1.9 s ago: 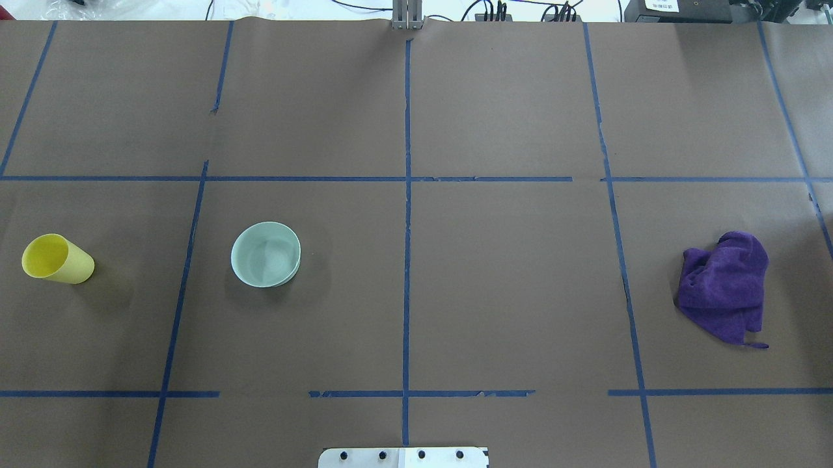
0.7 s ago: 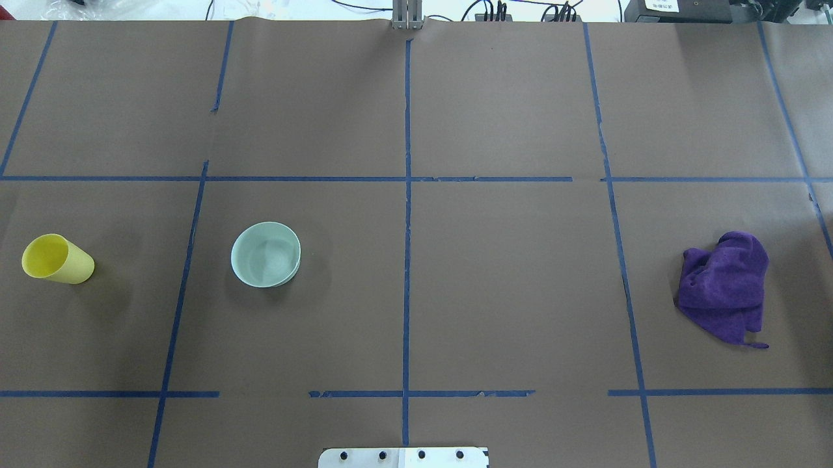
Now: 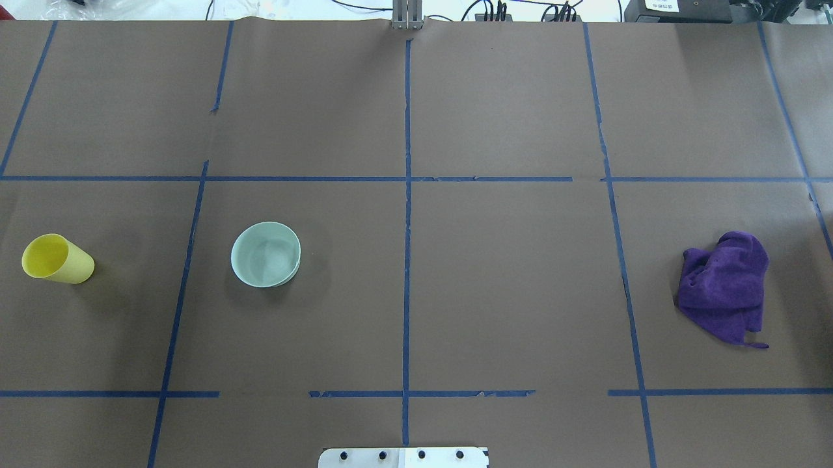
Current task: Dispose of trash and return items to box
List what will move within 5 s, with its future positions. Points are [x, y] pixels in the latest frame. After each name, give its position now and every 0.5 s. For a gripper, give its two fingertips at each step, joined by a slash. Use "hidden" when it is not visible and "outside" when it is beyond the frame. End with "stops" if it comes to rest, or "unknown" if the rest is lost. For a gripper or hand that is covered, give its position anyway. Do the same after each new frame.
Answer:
yellow cup: [57, 259] [57, 259] [57, 259] [57, 259] [62, 256] [39, 259] hidden hidden hidden hidden hidden
robot's left gripper: outside outside outside/[26, 223] [14, 228]/[40, 235] [37, 242]/[47, 245] [31, 246]/[32, 247] outside outside outside outside outside

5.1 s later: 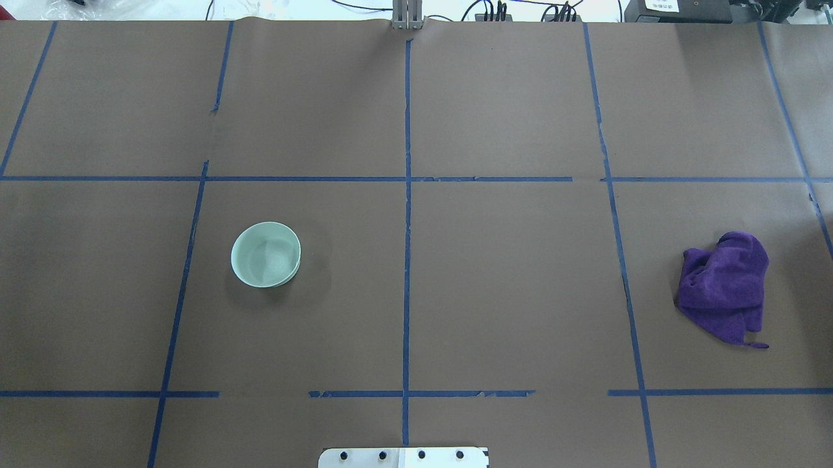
purple cloth: [724, 287] [724, 287] [724, 287] [724, 287] [724, 288] [726, 289] [748, 271] [774, 250] hidden hidden hidden
robot's right gripper: outside outside [803, 206]/outside [720, 253]/[765, 241] [684, 277]/[729, 268] [702, 281]/[717, 277] [747, 253]/[750, 252] outside outside outside outside

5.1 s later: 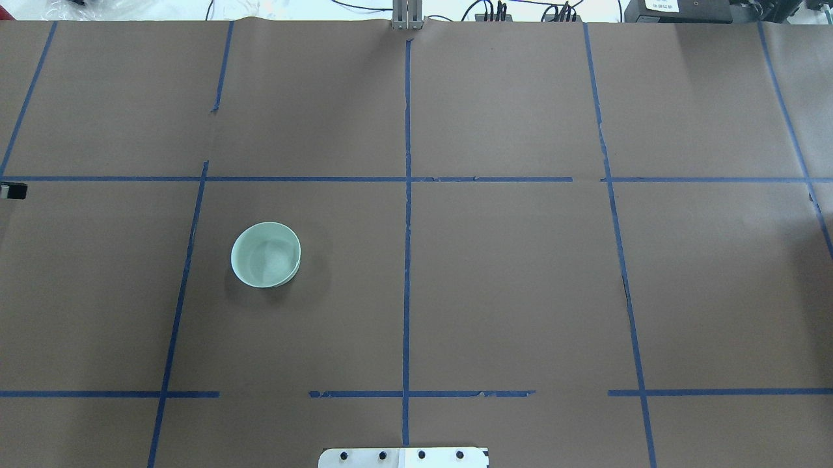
pale green bowl: [265, 255] [265, 255] [265, 255] [265, 255] [261, 247] [256, 240] hidden hidden hidden hidden hidden
robot's left gripper: outside/[25, 191] [110, 211]/[144, 211] [186, 223]/[222, 217] [218, 257]/[252, 251] [240, 263]/[251, 262] [240, 249]/[241, 249] [130, 181]/[132, 181] outside outside outside outside

